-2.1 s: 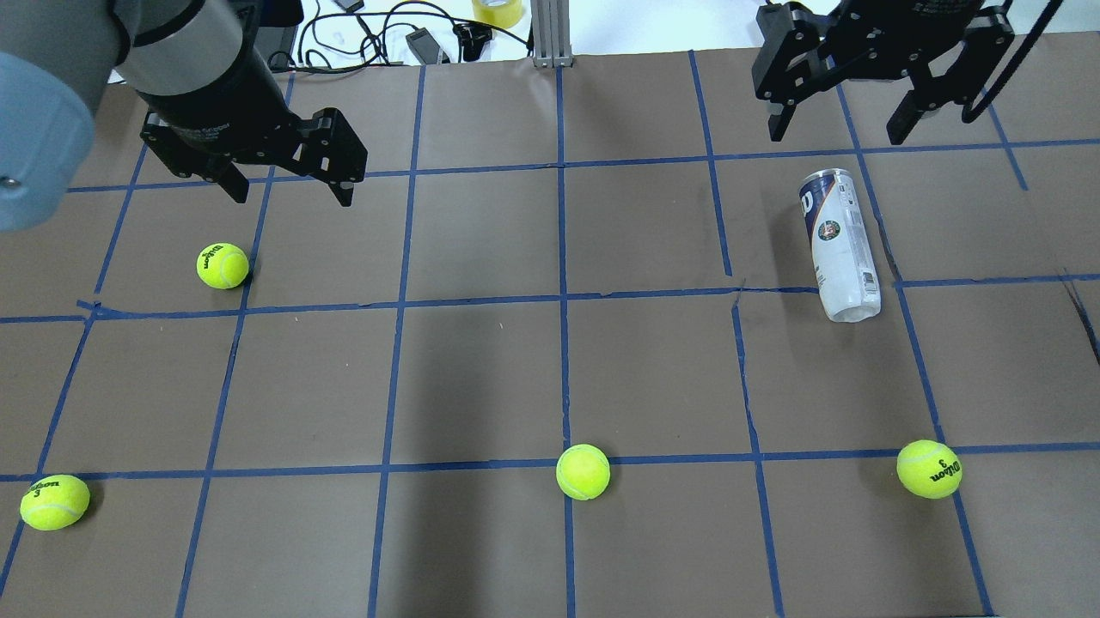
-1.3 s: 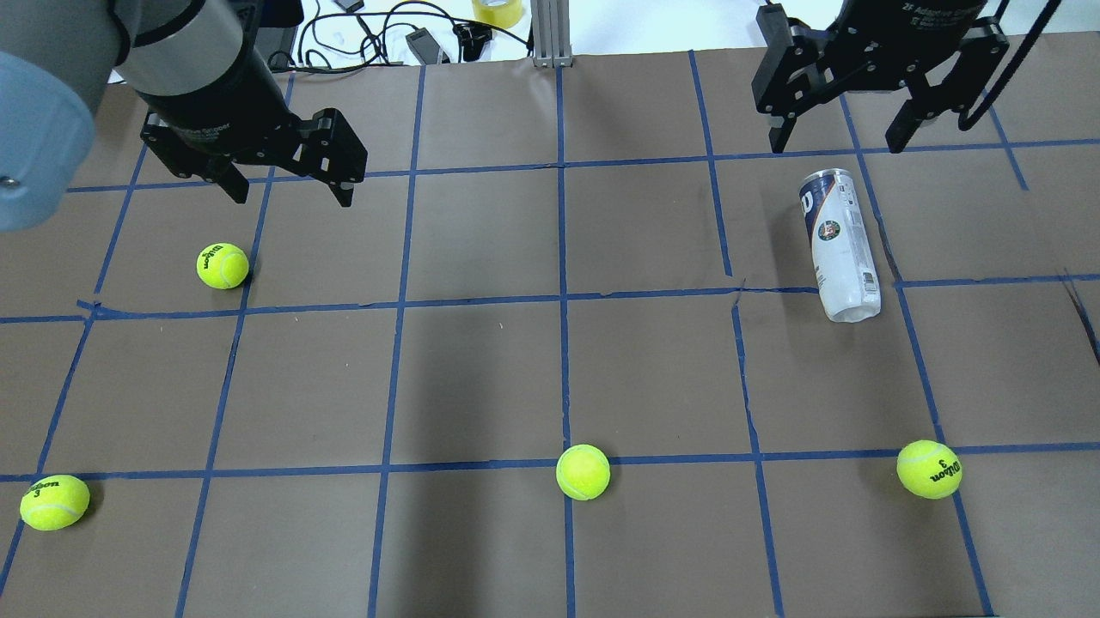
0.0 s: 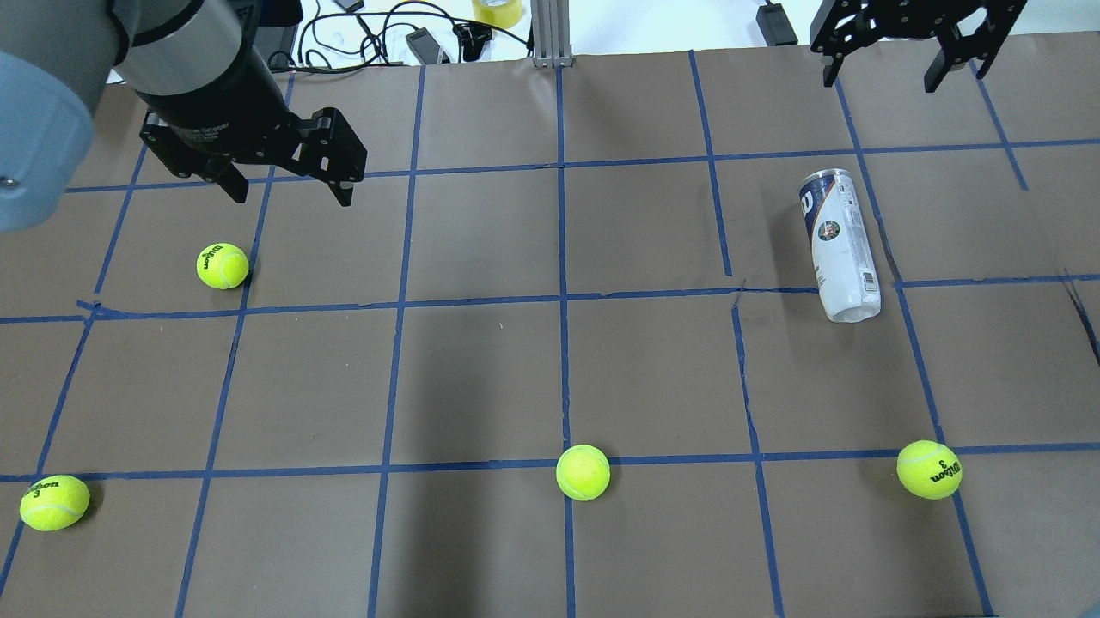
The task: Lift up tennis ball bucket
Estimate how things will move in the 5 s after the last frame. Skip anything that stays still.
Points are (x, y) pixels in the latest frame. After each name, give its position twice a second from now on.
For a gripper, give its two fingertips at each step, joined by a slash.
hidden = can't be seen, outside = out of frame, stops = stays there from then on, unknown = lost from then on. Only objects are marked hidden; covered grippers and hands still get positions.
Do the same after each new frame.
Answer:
white tennis ball can: (839, 245) (839, 245) (839, 245) (839, 245) (841, 246) (845, 247) (845, 248) (821, 231) (781, 216) (739, 214) (701, 233)
robot's right gripper: (830, 82)/(923, 87) (827, 113)/(901, 122) (812, 153)/(879, 161) (802, 185)/(865, 192) (811, 195)/(872, 202) (809, 190)/(868, 197) (806, 193)/(856, 197) (777, 177)/(825, 177) (700, 166)/(748, 152) (655, 183)/(693, 154) (613, 226)/(638, 186)

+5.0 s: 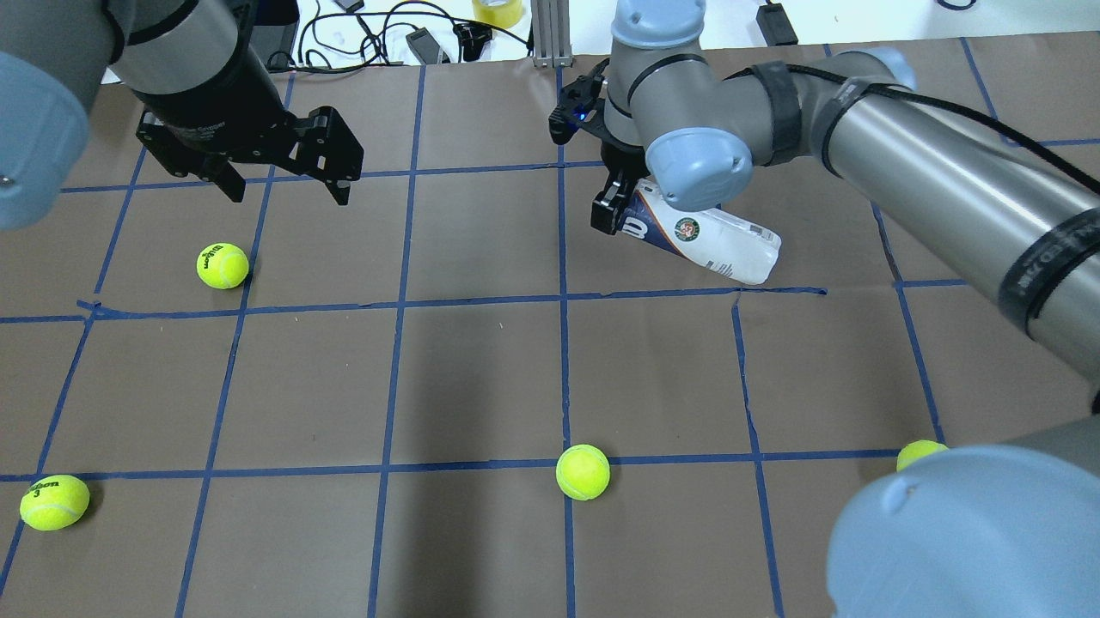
white tennis ball can: (699, 233) (648, 243) (610, 247) (584, 261) (565, 281) (551, 296) (547, 297) (542, 298) (541, 302) stops
robot's left gripper: (246, 195)/(341, 195) (243, 193)/(339, 194) (243, 194)/(339, 194) (243, 193)/(339, 194) (243, 193)/(339, 194) (241, 193)/(337, 194) (248, 196)/(343, 196) (285, 216)/(374, 211) (331, 238)/(408, 226) (408, 273)/(465, 253) (437, 295)/(486, 270)
robot's right gripper: (611, 227)/(635, 188) (566, 256)/(579, 211) (530, 273)/(534, 227) (510, 289)/(512, 243) (492, 306)/(496, 260) (470, 320)/(481, 267) (478, 311)/(491, 259) (537, 263)/(556, 212) (634, 204)/(677, 161) (679, 176)/(759, 156) (744, 161)/(837, 140)

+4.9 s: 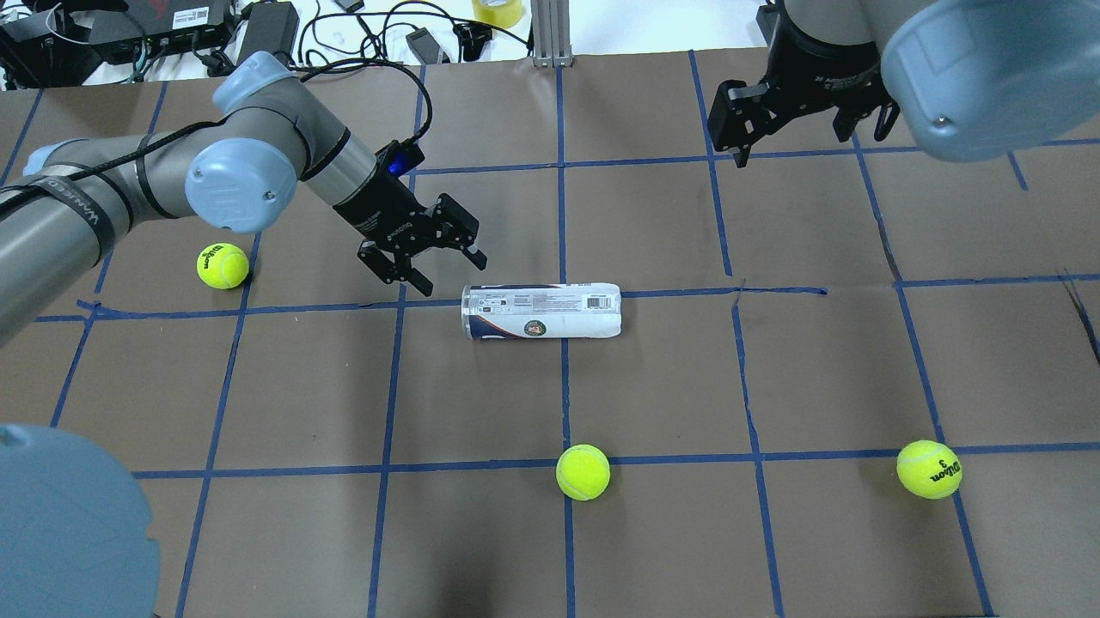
white tennis ball can: (541, 311) (541, 311) (541, 310) (522, 279) (485, 208) (440, 175) (443, 178) (454, 192) (451, 196) (445, 187) (445, 187)
robot's left gripper: (433, 289)/(483, 264) (460, 307)/(503, 281) (487, 307)/(514, 288) (497, 256)/(501, 252) (471, 163)/(473, 161) (434, 130)/(438, 129) (461, 149)/(464, 149) (468, 161)/(471, 161) (459, 160)/(478, 163) (432, 133)/(498, 143) (391, 139)/(471, 152)
robot's right gripper: (741, 159)/(833, 136) (754, 187)/(848, 174) (775, 190)/(870, 182) (775, 189)/(870, 181) (778, 177)/(874, 170) (779, 178)/(876, 172) (781, 183)/(877, 176) (777, 183)/(873, 176) (744, 176)/(837, 176) stops

